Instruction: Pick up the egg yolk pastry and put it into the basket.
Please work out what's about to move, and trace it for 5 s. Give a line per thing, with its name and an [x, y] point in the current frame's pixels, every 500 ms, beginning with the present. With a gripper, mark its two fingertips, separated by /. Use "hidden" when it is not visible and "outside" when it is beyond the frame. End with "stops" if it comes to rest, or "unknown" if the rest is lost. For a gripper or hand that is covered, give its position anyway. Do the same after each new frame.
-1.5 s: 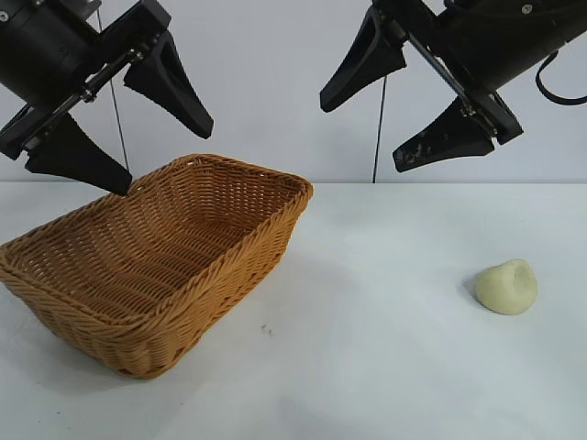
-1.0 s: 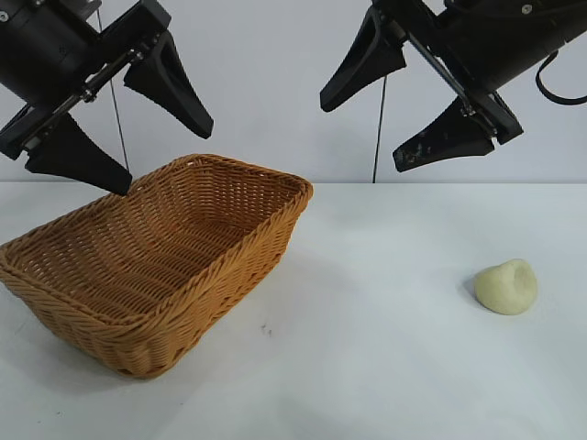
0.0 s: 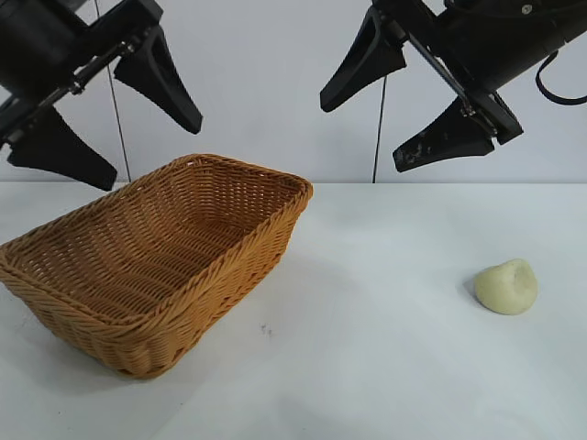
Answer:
wicker basket: [157, 261] [157, 261] [157, 261] [157, 261] [169, 260] [182, 258] [189, 242] [217, 224] [255, 244] [257, 267] [258, 270]
left gripper: [110, 187]/[197, 130] [67, 206]/[151, 160] [24, 226]/[105, 190] [0, 265]/[81, 235] [33, 299]/[83, 270] [68, 332]/[85, 304] [65, 288]/[82, 269] [71, 230]/[100, 233] [102, 234]/[134, 245] [109, 259]/[137, 271] [94, 263]/[169, 250]

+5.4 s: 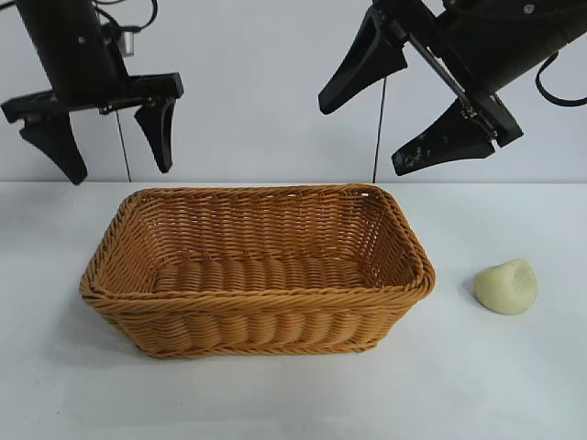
left gripper: [79, 182]/[166, 171] [4, 138]/[87, 134] outside outside outside outside outside outside outside outside outside
right gripper: [323, 110]/[396, 169] [323, 110]/[395, 170] [322, 111]/[395, 171] [322, 112]/[394, 171] [322, 112]/[394, 171] [322, 112]/[394, 171] [322, 112]/[394, 171] [434, 142]/[520, 176] [484, 211]/[571, 231] [470, 279]/[550, 297] [492, 291]/[534, 289]

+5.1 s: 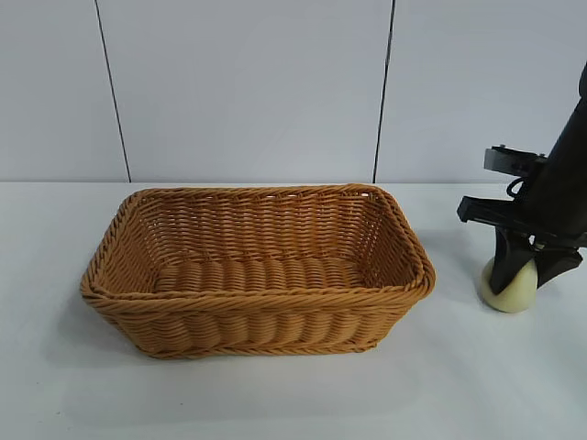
pale yellow egg yolk pastry: [509, 283] [509, 161] [391, 150] [276, 200] [275, 265] [271, 278] stops
right gripper: [496, 291]/[532, 286] [494, 171]/[533, 163] [376, 162]/[415, 148] [264, 214]/[299, 195] [259, 276]/[298, 260] [275, 229]/[349, 218] [336, 148]/[415, 137] [447, 122]/[529, 120] [449, 124]/[532, 125] [545, 170]/[585, 151] outside

